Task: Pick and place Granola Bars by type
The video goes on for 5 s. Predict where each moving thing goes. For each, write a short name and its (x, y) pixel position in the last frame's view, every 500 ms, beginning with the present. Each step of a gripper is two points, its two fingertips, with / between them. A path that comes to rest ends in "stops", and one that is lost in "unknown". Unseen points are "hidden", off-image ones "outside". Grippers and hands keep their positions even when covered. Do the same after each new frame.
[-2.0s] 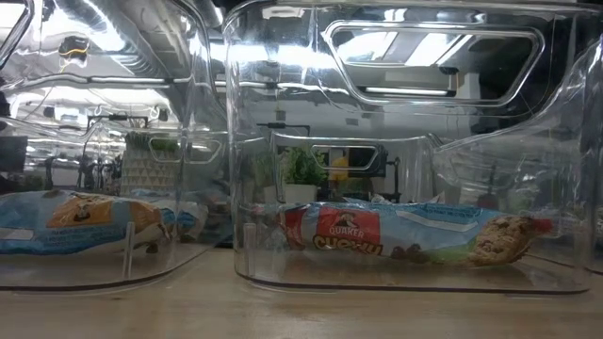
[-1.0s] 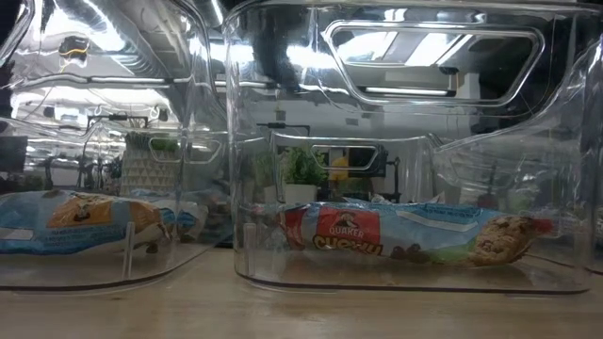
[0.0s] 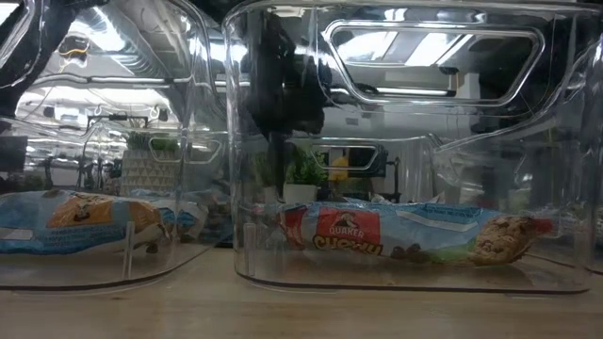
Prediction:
red and blue Chewy granola bar: hidden hidden hidden (303, 132) (306, 80) hidden hidden hidden (383, 89) (394, 160) (403, 207)
robot's left gripper: (271, 189)/(260, 181) (269, 214)/(258, 210) (265, 212)/(263, 212) (288, 140)/(288, 139) (305, 82)/(305, 81) outside outside outside (395, 55)/(396, 54) (346, 94)/(353, 83) outside

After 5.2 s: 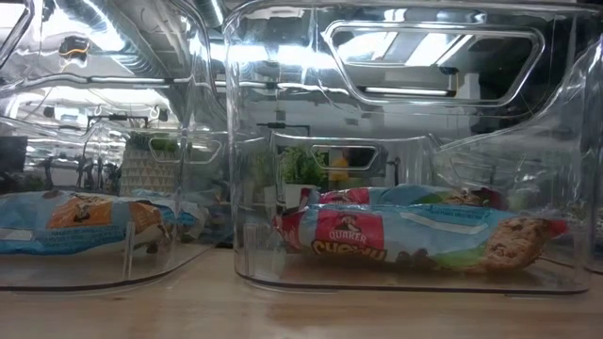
robot's left gripper: outside outside (140, 22)/(133, 7) (155, 79)/(148, 67) (159, 94)/(154, 87) (154, 85)/(146, 77) (159, 85)/(152, 77) stops

